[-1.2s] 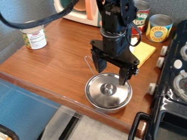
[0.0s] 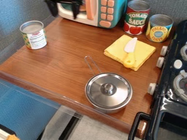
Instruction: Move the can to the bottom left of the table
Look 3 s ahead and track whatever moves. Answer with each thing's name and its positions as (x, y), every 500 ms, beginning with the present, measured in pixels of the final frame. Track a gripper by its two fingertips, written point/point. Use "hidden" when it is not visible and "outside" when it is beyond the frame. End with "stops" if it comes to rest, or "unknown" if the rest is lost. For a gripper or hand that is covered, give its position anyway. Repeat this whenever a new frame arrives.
green and yellow can: (34, 35) (34, 35) (34, 35) (33, 37) (35, 48) (39, 62) (45, 71)
black robot gripper: (55, 16)/(75, 19) (41, 15)/(60, 17) (35, 19)/(54, 21) (33, 28)/(52, 31) (31, 37)/(52, 40) (32, 48)/(54, 50) (40, 56)/(63, 58)

